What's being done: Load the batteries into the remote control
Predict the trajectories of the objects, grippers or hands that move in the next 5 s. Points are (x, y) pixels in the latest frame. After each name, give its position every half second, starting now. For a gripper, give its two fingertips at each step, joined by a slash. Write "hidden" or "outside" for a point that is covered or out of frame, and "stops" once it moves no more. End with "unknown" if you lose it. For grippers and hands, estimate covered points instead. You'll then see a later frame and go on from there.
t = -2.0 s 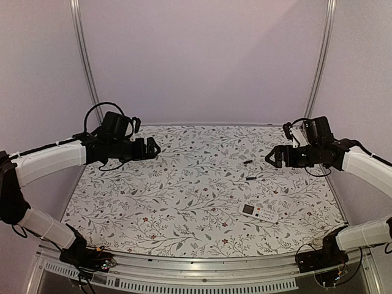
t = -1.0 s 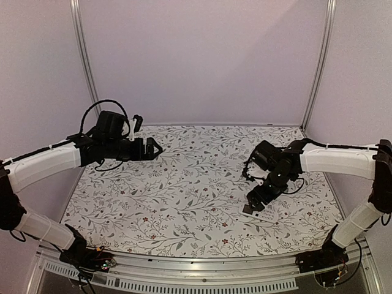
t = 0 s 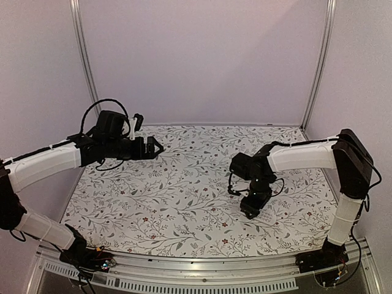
white remote control: (258, 213) (236, 193) (205, 151) (188, 125) (188, 126) (189, 128) (195, 133) (201, 137) (203, 135) (203, 135) (204, 139)
white battery cover: hidden hidden (190, 140) (186, 134) (186, 135) (186, 136) (193, 141) (198, 144) (200, 142) (200, 142) (202, 145)
robot's left gripper: (144, 151)/(163, 149) (136, 149)/(155, 146) (160, 150)/(172, 153) (185, 147)/(191, 160) (192, 142)/(197, 150) (192, 141)/(195, 146) (184, 137)/(192, 142) (195, 149)/(205, 156) (194, 146)/(205, 152) (195, 147)/(206, 153) (180, 137)/(204, 153)
robot's right gripper: (249, 218)/(257, 208) (232, 202)/(239, 194) (199, 146)/(206, 142) (189, 121)/(191, 119) (189, 122)/(188, 121) (191, 123)/(189, 122) (201, 124)/(211, 126) (204, 123)/(215, 126) (202, 124)/(211, 127) (199, 125)/(206, 128) (202, 126)/(205, 128)

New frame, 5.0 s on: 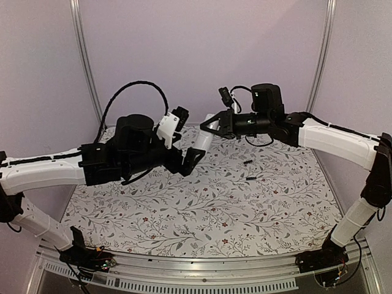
white remote control: (204, 137) (210, 159) (209, 170) (208, 177) (207, 177) (207, 178) (205, 179) (206, 177) (208, 173) (209, 166) (209, 163)
white battery cover: (202, 144) (207, 167) (207, 177) (206, 183) (205, 184) (205, 184) (203, 186) (204, 184) (206, 179) (206, 171) (206, 168)
robot's left gripper: (180, 137)/(204, 153) (171, 151)/(184, 176) (191, 178)/(193, 195) (199, 182)/(199, 196) (203, 185)/(202, 199) (202, 183)/(202, 196) (200, 182)/(200, 194) (199, 181)/(199, 193) (197, 174)/(198, 196) (198, 146)/(212, 164) (196, 162)/(208, 171)
robot's right gripper: (202, 126)/(205, 128) (206, 146)/(208, 148) (203, 163)/(204, 165) (201, 166)/(203, 168) (201, 167)/(203, 169) (200, 167)/(201, 169) (199, 170)/(200, 173) (199, 165)/(201, 168) (203, 162)/(204, 165) (208, 153)/(209, 156) (208, 150)/(209, 154)

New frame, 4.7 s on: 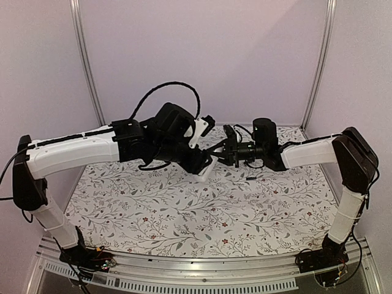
white remote control: (209, 164) (209, 163) (210, 162) (218, 159) (236, 156) (253, 153) (265, 154) (277, 154) (279, 155) (282, 155) (283, 155)
white battery cover: (206, 168) (205, 167) (205, 167) (200, 170) (185, 184) (182, 193) stops
robot's left gripper: (197, 151)/(211, 162) (196, 164)/(206, 171) (197, 166)/(204, 170) (195, 165)/(200, 167) (180, 182)/(185, 185) (176, 193)/(183, 198) (179, 179)/(196, 191) (218, 164)/(228, 176) (237, 171)/(244, 182) (244, 176)/(250, 185) (249, 180)/(252, 185)
robot's right gripper: (208, 151)/(209, 155) (209, 150)/(210, 154) (209, 150)/(210, 153) (217, 146)/(218, 150) (240, 143)/(241, 146) (254, 140)/(255, 143) (262, 140)/(263, 143) (284, 143)/(285, 146) stops

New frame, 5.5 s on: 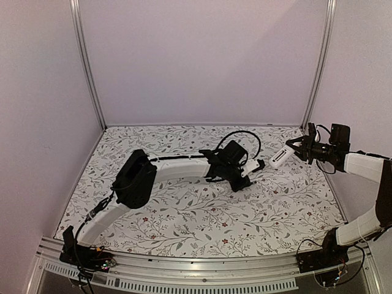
white remote control: (284, 155) (267, 164) (244, 178) (237, 184) (231, 189) (226, 192) (223, 193) (219, 193) stops
small black battery: (251, 183) (224, 197) (199, 204) (202, 198) (204, 192) (208, 189) (210, 192) stops
robot's left gripper: (248, 185)/(249, 186) (214, 201)/(215, 202) (194, 208)/(196, 209) (195, 207)/(197, 209) (196, 200)/(197, 201) (206, 189)/(207, 190) (206, 197)/(208, 197) (208, 199)/(210, 199) (209, 198)/(210, 199) (208, 196)/(211, 197) (208, 194)/(211, 195)
robot's right gripper: (288, 142)/(289, 146) (269, 152)/(269, 155) (244, 167)/(245, 170) (238, 172)/(239, 176) (233, 177)/(233, 180) (225, 181)/(226, 184) (221, 182)/(223, 185) (220, 181)/(221, 184) stops

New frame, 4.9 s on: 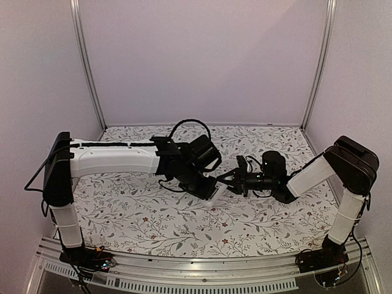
white remote control: (217, 192) (216, 192) (214, 191) (213, 191) (214, 196) stops
robot's left gripper: (208, 194)/(211, 195) (207, 193)/(213, 195) (203, 176)/(221, 185) (192, 177)/(199, 197) (203, 201)/(202, 213) (209, 204)/(207, 212) (208, 206)/(207, 211) (209, 205)/(208, 209) (210, 205)/(209, 208) (212, 204)/(212, 206) (213, 197)/(213, 199)
robot's right gripper: (217, 179)/(219, 182) (217, 179)/(218, 183) (216, 179)/(217, 182) (213, 179)/(214, 182) (213, 183)/(214, 187) (213, 185)/(213, 189) (212, 186)/(213, 189) (212, 186)/(213, 189) (212, 186)/(212, 190) (211, 184)/(212, 187) (212, 179)/(212, 182)

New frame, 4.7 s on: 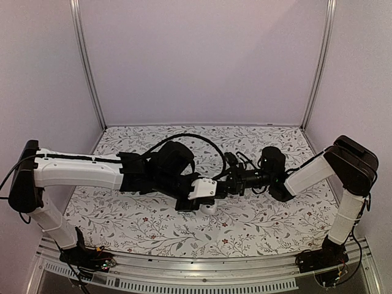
white remote control: (214, 196) (213, 197) (215, 196) (221, 187) (223, 185) (244, 175) (265, 165) (271, 157) (254, 156) (232, 160) (223, 161)
small black battery: hidden hidden (210, 198) (216, 190) (219, 188) (239, 178) (259, 166) (265, 157) (249, 157) (228, 163) (219, 165)
robot's left gripper: (212, 202)/(212, 203) (213, 194)/(213, 198) (208, 163)/(215, 188) (209, 180)/(219, 188) (214, 185)/(219, 188) (207, 159)/(221, 171) (214, 157)/(227, 167) (227, 149)/(237, 156) (218, 159)/(228, 165) (209, 153)/(218, 155) (217, 157)/(221, 157)
robot's right gripper: (211, 181)/(212, 184) (211, 179)/(211, 183) (214, 182)/(214, 185) (220, 172)/(221, 174) (222, 171)/(223, 173) (243, 162)/(244, 164) (270, 153)/(273, 156) (276, 150)/(278, 153) (263, 140)/(265, 143) (229, 149)/(231, 151) (219, 150)/(220, 151)

